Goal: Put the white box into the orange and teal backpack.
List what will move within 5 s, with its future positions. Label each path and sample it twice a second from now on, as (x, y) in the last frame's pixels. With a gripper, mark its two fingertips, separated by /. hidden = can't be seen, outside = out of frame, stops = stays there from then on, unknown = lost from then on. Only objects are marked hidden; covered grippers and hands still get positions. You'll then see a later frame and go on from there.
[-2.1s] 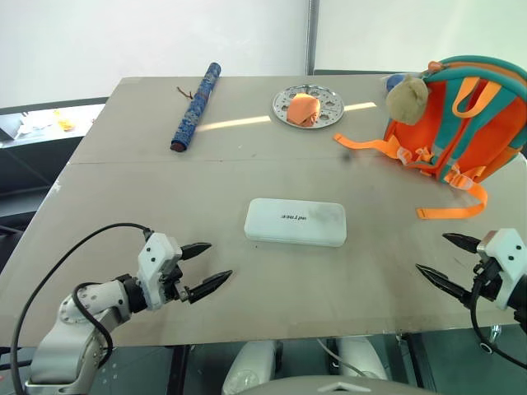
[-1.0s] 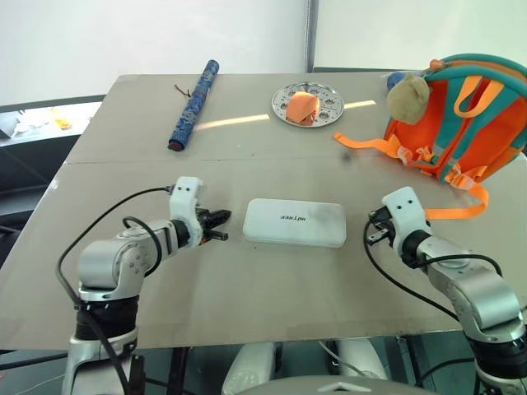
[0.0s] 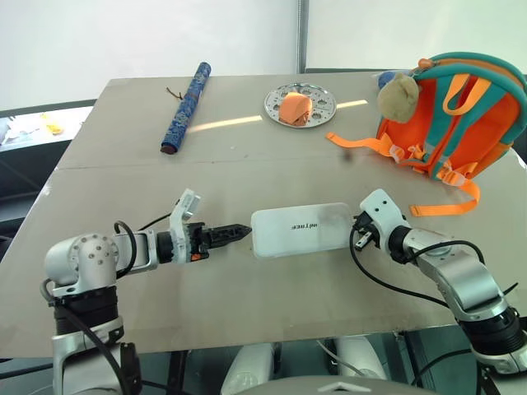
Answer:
white box: (303, 230) (303, 233) (306, 229) (298, 214) (272, 187) (223, 153) (186, 144) (169, 153) (156, 149) (159, 153) (189, 160)
orange and teal backpack: (459, 119) (459, 119) (459, 119) (458, 117) (444, 98) (406, 73) (336, 130) (310, 151) (307, 144) (307, 141) (311, 142)
beige plush zipper charm: (407, 100) (407, 100) (407, 100) (403, 98) (382, 68) (331, 34) (266, 144) (239, 192) (250, 191) (257, 189) (259, 192)
left gripper: (249, 230)/(252, 229) (272, 239)/(278, 235) (290, 235)/(295, 230) (286, 222)/(290, 216) (263, 196)/(267, 189) (219, 164)/(223, 157) (184, 162)/(188, 155) (165, 171)/(169, 165) (152, 167)/(154, 162) (153, 169)/(156, 168) (181, 170)/(186, 179)
right gripper: (357, 218)/(353, 221) (356, 215)/(352, 219) (358, 209)/(352, 214) (425, 139)/(401, 153) (441, 66)/(416, 77) (404, 21)/(390, 22) (342, 125)/(333, 130) (315, 161)/(309, 167) (315, 146)/(309, 152) stops

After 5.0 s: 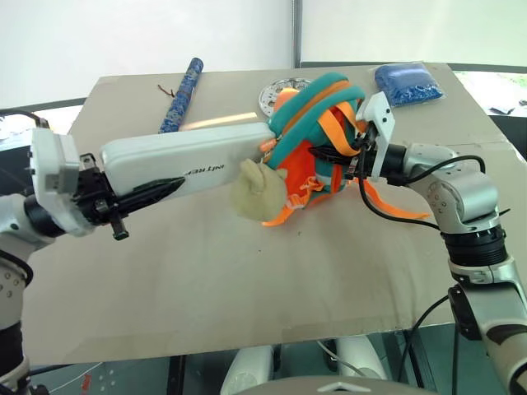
white box: (189, 160) (194, 188) (204, 175) hidden hidden hidden hidden hidden hidden hidden hidden
orange and teal backpack: (311, 142) (305, 145) (303, 138) (310, 144) (321, 155) (309, 155) (286, 145) (285, 145) (287, 145) (283, 147) (283, 148)
beige plush zipper charm: (259, 192) (287, 213) (270, 194) (260, 188) (262, 203) (231, 190) (200, 139) (200, 130) (199, 128) (206, 139) (222, 140)
left gripper: (181, 170)/(186, 179) (184, 191)/(189, 207) (193, 176)/(201, 193) (231, 161)/(240, 176) (284, 158)/(293, 169) (267, 159)/(276, 168) (222, 169)/(233, 174) (230, 148)/(237, 149) (218, 149)/(224, 151) (186, 152)/(189, 153) (195, 146)/(196, 145)
right gripper: (315, 144)/(308, 149) (319, 144)/(313, 149) (308, 143)/(303, 147) (297, 159)/(292, 162) (295, 172)/(289, 175) (294, 162)/(288, 164) (298, 139)/(292, 141) (296, 141)/(290, 143) (296, 144)/(290, 148) stops

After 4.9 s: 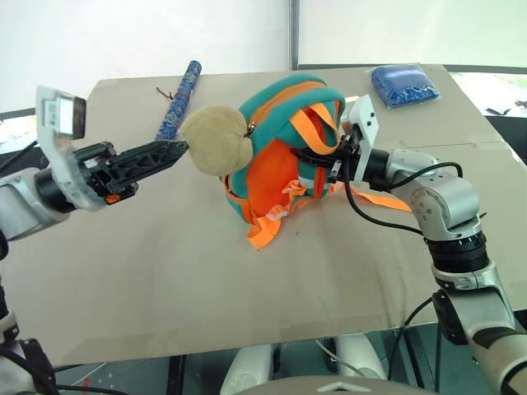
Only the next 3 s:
orange and teal backpack: (282, 148) (283, 147) (284, 147) (276, 146) (288, 141) (311, 138) (335, 134)
beige plush zipper charm: (217, 140) (242, 138) (249, 137) (220, 202) (226, 210) (245, 200) (265, 190)
left gripper: (188, 146)/(189, 145) (222, 146)/(224, 144) (247, 151)/(251, 147) (218, 216)/(222, 212) (219, 220)/(227, 222) (230, 202)/(246, 212) (241, 184)/(265, 202)
right gripper: (296, 146)/(291, 150) (297, 147)/(291, 151) (296, 149)/(290, 152) (309, 129)/(303, 133) (334, 125)/(323, 133) (370, 129)/(349, 141) (406, 132)/(376, 150)

